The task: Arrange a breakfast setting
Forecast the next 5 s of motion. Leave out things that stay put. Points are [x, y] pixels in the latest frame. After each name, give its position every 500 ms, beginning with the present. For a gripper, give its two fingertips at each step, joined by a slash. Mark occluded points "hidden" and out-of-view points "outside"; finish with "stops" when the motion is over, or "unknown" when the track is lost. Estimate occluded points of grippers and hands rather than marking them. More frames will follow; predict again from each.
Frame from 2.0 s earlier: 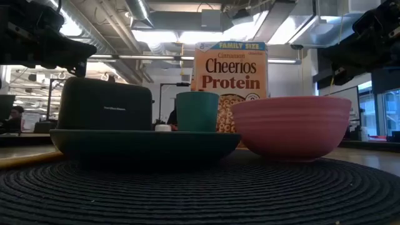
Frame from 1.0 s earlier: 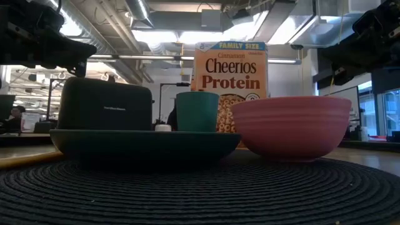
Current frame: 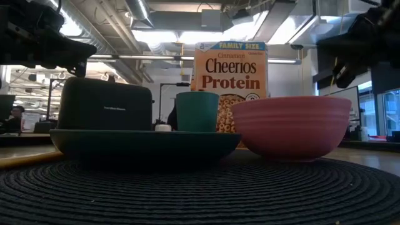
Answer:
robot's left gripper: [94, 50]/[94, 50] [97, 38]/[97, 38] outside outside [164, 8]/outside outside [175, 16]/[179, 7] [166, 42]/[173, 38] [185, 84]/[190, 81] [197, 110]/[201, 108] [201, 116]/[203, 117]
robot's right gripper: [318, 43]/[318, 43] [309, 45]/[309, 45] [301, 40]/[302, 44] [293, 27]/[301, 40] [298, 41]/[305, 48] [286, 36]/[293, 46] [272, 35]/[277, 41] [268, 51]/[272, 55] [280, 54]/[285, 59] [282, 47]/[289, 55] [281, 44]/[288, 55]

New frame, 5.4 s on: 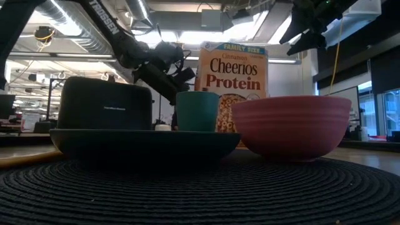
Cheerios Protein cereal box: [230, 94] [219, 35] [209, 23] [225, 28] [231, 38] [232, 45] [229, 49] [227, 47] stops
robot's left gripper: [202, 112]/[202, 112] [180, 55]/[179, 56] [168, 41]/[167, 43] [182, 33]/[181, 36] [193, 37]/[191, 40] [200, 37]/[198, 40] [201, 36]/[199, 39] [202, 30]/[201, 33] [206, 26]/[204, 29] [209, 17]/[207, 21] [208, 18]/[207, 22]
robot's right gripper: [281, 44]/[289, 54] [296, 38]/[307, 47] [297, 40]/[310, 52] [298, 38]/[312, 52] [300, 36]/[315, 50] [298, 40]/[313, 54] stops

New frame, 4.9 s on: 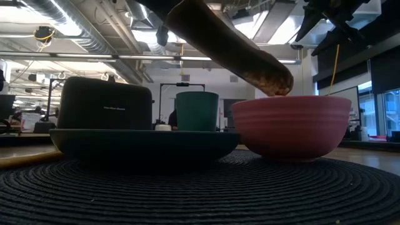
Cheerios Protein cereal box: [229, 45] [232, 47] [239, 49] [248, 43] [243, 48] [241, 46] [232, 39] [228, 28] [227, 17] [226, 7] [227, 6]
robot's left gripper: [208, 19]/[206, 22] [210, 19]/[208, 22] [216, 26]/[214, 30] [214, 29]/[213, 32] [207, 50]/[206, 53] [203, 61]/[202, 63] [197, 70]/[196, 72] [197, 50]/[197, 50] [201, 47]/[200, 45] [203, 48]/[203, 47] [207, 44]/[207, 43]
robot's right gripper: [296, 43]/[312, 55] [296, 43]/[312, 55] [296, 43]/[312, 55] [297, 43]/[312, 55] [297, 43]/[312, 55] [293, 40]/[308, 53] outside/[285, 4] outside outside outside outside/[270, 1]

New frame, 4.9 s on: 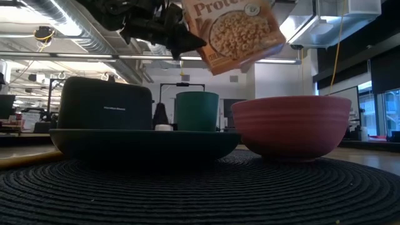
Cheerios Protein cereal box: [226, 6] [228, 6] [229, 6] [229, 5] [229, 4] [229, 2] [230, 3] [232, 2] [234, 1] [234, 2] [234, 5]

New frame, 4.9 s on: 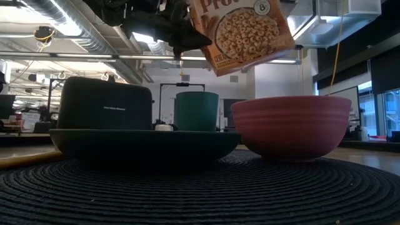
Cheerios Protein cereal box: [234, 4] [235, 10] [238, 14] [238, 13] [244, 11] [291, 55] [301, 92] stops
robot's left gripper: [211, 44]/[211, 43] [211, 42]/[211, 40] [206, 55]/[206, 54] [207, 54]/[207, 53] [210, 51]/[210, 49] [194, 38]/[198, 29] [196, 16]/[198, 1] [177, 28]/[178, 12] [170, 36]/[170, 22] [137, 53]/[146, 46] [106, 75]/[114, 74]
robot's right gripper: outside [274, 2]/[274, 2] outside outside outside [292, 12]/[292, 12] [306, 51]/[306, 51] [303, 51]/[310, 53] [305, 38]/[314, 41] [310, 8]/[319, 15] [293, 2]/[302, 9]

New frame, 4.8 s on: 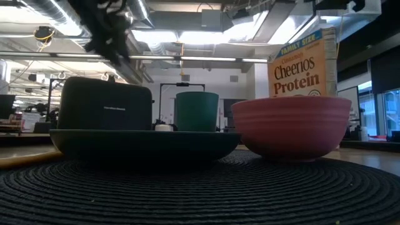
bagel half: hidden hidden hidden [104, 73] [125, 36] [133, 20] [116, 76] hidden hidden hidden hidden
robot's left gripper: [121, 66]/[130, 63] [100, 79]/[106, 79] [99, 86]/[102, 86] [103, 74]/[103, 74] [126, 24]/[126, 24] [142, 6]/[142, 4] [131, 67]/[131, 65] [131, 116]/[131, 115] [118, 106]/[120, 98] outside outside
robot's right gripper: [301, 3]/[310, 10] [286, 7]/[295, 15] [285, 7]/[293, 15] [286, 5]/[294, 13] [286, 4]/[294, 12] [286, 3]/[294, 11] [287, 2]/[295, 10] [287, 1]/[294, 10] [287, 3]/[295, 12] [289, 11]/[297, 18] [288, 12]/[295, 19]

